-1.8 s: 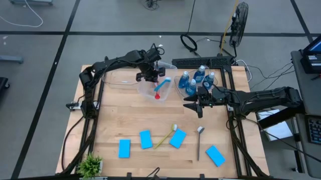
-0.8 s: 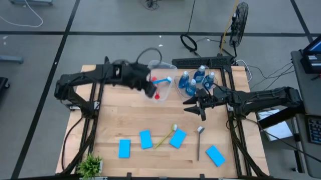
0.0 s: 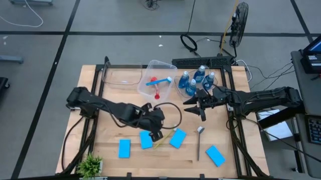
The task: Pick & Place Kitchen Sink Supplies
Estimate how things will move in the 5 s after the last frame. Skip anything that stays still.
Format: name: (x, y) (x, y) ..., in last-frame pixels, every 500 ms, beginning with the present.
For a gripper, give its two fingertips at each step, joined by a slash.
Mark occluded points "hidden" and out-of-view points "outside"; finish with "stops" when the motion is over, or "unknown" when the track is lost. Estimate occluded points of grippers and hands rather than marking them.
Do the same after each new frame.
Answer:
yellow dish brush: (167, 136) (167, 136) (167, 136) (167, 136) (167, 136) (167, 135) (166, 133) (169, 131) (170, 123) (174, 106) (170, 84)
robot's left gripper: (161, 119)/(163, 124) (162, 128)/(164, 133) (167, 128)/(170, 134) (165, 131)/(169, 135) (165, 132)/(169, 137) (162, 134)/(166, 138) (163, 135)/(163, 136) (170, 134)/(171, 134) (172, 126)/(172, 126) (179, 112)/(179, 112) (172, 80)/(172, 80)
robot's right gripper: (184, 109)/(183, 104) (188, 110)/(187, 104) (199, 111)/(196, 105) (199, 113)/(197, 108) stops

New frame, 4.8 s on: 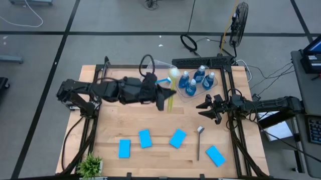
yellow dish brush: (172, 87) (168, 79) (163, 71) (159, 63) (160, 74) (160, 78) (160, 81) stops
robot's left gripper: (175, 91)/(176, 91) (165, 68)/(165, 68) (157, 56)/(157, 57) (159, 64)/(160, 64) (160, 76)/(160, 76) (160, 79)/(160, 79) (159, 83)/(159, 84) (158, 81)/(159, 84) (156, 71)/(160, 77) (144, 67)/(148, 75) (137, 82)/(140, 91)

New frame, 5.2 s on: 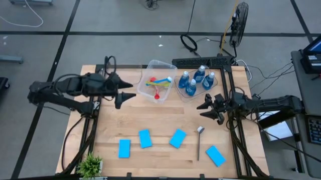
gray dish brush: (200, 142) (200, 142) (200, 142) (200, 142) (200, 142) (200, 142) (200, 142) (200, 142) (201, 142) (198, 138) (186, 130)
blue sponge: (215, 156) (215, 156) (215, 156) (215, 156) (215, 156) (215, 156) (215, 156) (215, 156) (216, 156) (219, 156) (225, 156)
robot's left gripper: (134, 86)/(136, 94) (124, 90)/(125, 98) (122, 93)/(123, 101) stops
robot's right gripper: (200, 114)/(197, 109) (198, 116)/(196, 111) (199, 123)/(199, 119) (204, 139)/(206, 136) (202, 141)/(207, 140) (198, 139)/(204, 138) (197, 137)/(202, 136) (197, 134)/(203, 133) (197, 134)/(202, 133) (199, 134)/(199, 134) (180, 123)/(181, 123)

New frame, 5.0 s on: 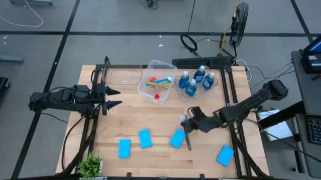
gray dish brush: (186, 131) (183, 121) (180, 112) (176, 92) (170, 81) (164, 74) (158, 72) (158, 74) (157, 74) (157, 77) (156, 77)
robot's right gripper: (181, 124)/(182, 124) (177, 114)/(177, 113) (180, 113)/(179, 112) (174, 88)/(174, 88) (175, 62)/(175, 62) (162, 57)/(163, 57) (159, 63)/(159, 63) (157, 68)/(157, 68) (156, 64)/(156, 64) (154, 70)/(155, 70) (155, 69)/(155, 69)

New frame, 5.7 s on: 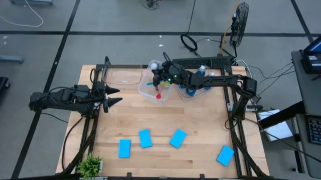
gray dish brush: (155, 78) (155, 81) (156, 83) (158, 85) (159, 86) stops
robot's right gripper: (152, 70)/(153, 70) (152, 74)/(152, 74) (153, 76)/(154, 75) (153, 75)/(155, 74) (153, 74)/(156, 73) (151, 72)/(157, 70) (147, 82)/(147, 77) (173, 105)/(175, 98) (195, 126)/(197, 121) (212, 140)/(216, 137) (219, 151)/(225, 148)

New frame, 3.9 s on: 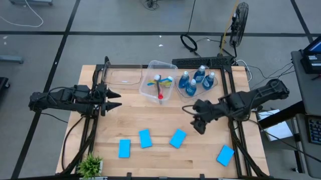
blue sponge: (225, 156) (225, 156) (225, 156) (225, 156) (224, 155) (216, 149) (206, 141) stops
robot's right gripper: (190, 122)/(192, 117) (211, 138)/(216, 135) (218, 149)/(224, 146) (220, 158)/(225, 156) (216, 154)/(222, 153) (206, 146)/(211, 146) (197, 139)/(199, 138) (197, 138)/(198, 136) (195, 135)/(195, 132) (199, 141)/(197, 137) (204, 140)/(201, 135)

